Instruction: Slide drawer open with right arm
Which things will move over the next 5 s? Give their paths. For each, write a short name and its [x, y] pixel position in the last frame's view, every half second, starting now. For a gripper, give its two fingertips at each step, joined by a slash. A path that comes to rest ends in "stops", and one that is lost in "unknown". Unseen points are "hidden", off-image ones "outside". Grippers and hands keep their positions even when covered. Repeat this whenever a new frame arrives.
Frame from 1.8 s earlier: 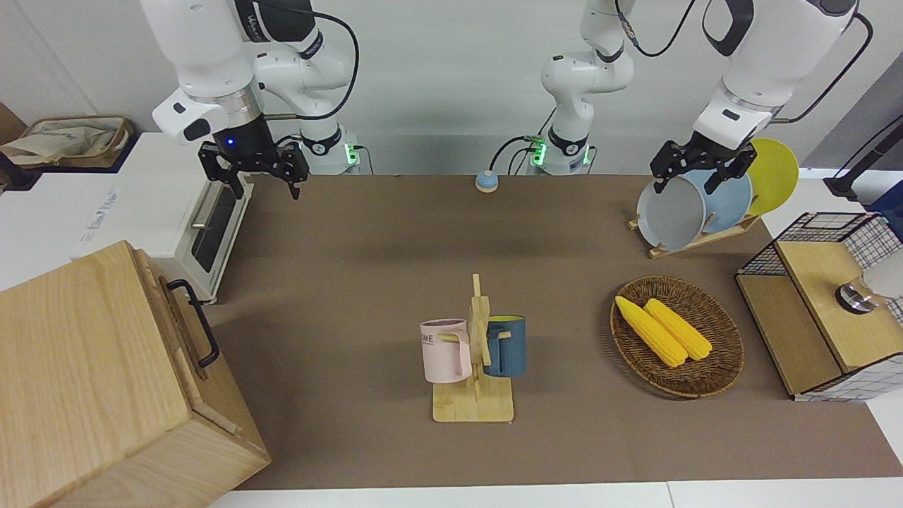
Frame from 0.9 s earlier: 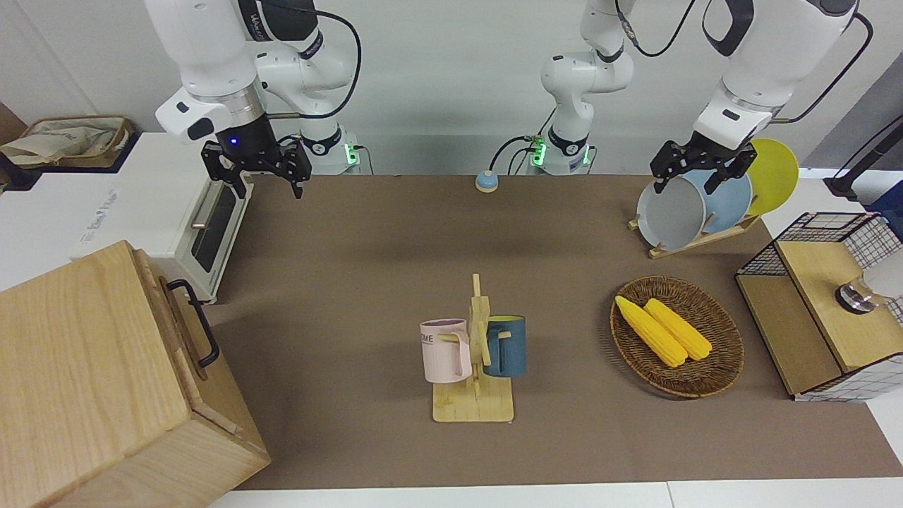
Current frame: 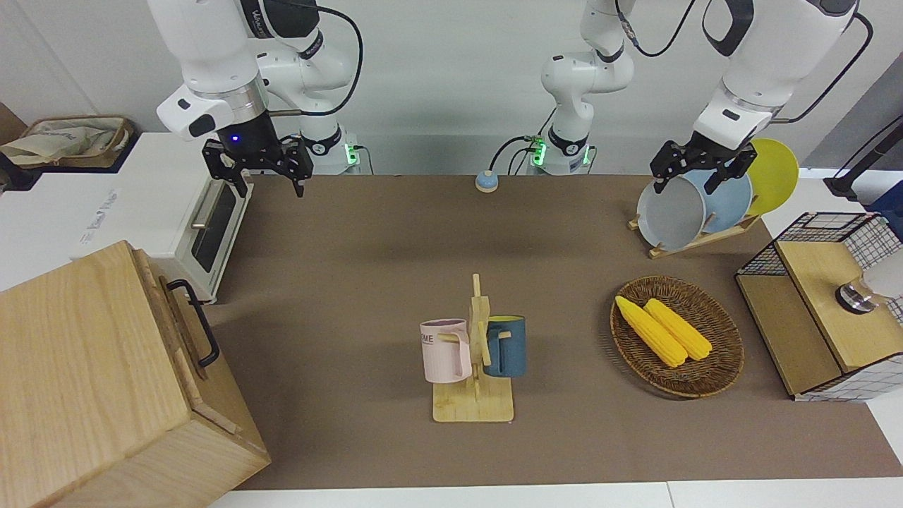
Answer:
left gripper: [243, 195]/[301, 196] [257, 193]/[315, 194] [272, 189]/[331, 191] [279, 178]/[337, 188] [271, 185]/[320, 206] [255, 211]/[298, 234] [238, 238]/[276, 263] [222, 264]/[255, 290] [213, 282]/[241, 308] [201, 298]/[227, 324] [187, 306]/[214, 331]

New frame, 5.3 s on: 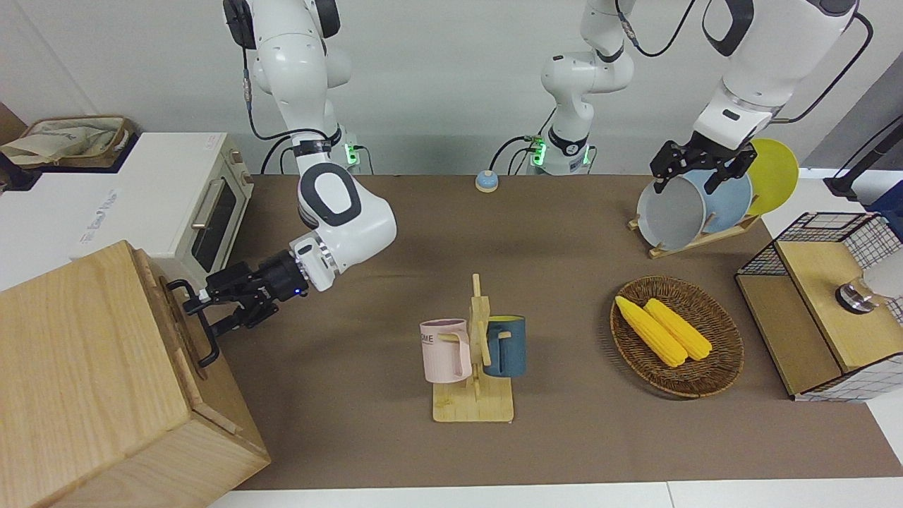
wooden drawer with black handle: [111, 378] [111, 379] [117, 376] [138, 365] [173, 347] [214, 327] [243, 313] [252, 308] stops
small green box: hidden hidden hidden [182, 325] [207, 312] [251, 290] [281, 274] [292, 269] stops
left gripper: [185, 308]/[212, 332] [181, 326]/[196, 337] [189, 327]/[199, 335] [214, 315]/[222, 324] [254, 295]/[262, 304] [298, 272]/[306, 281] [327, 255]/[335, 264] [341, 244]/[349, 256] [351, 230]/[359, 253] [354, 223]/[365, 255] [357, 222]/[370, 254]

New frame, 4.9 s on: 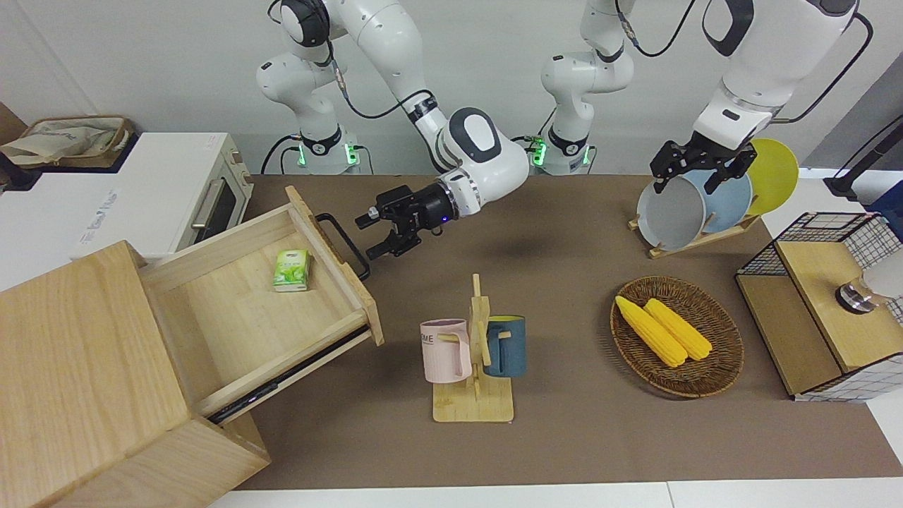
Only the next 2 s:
left gripper: [356, 223]/[367, 255] [368, 212]/[393, 241] [370, 198]/[408, 222] [234, 166]/[293, 175] [203, 188]/[258, 194]

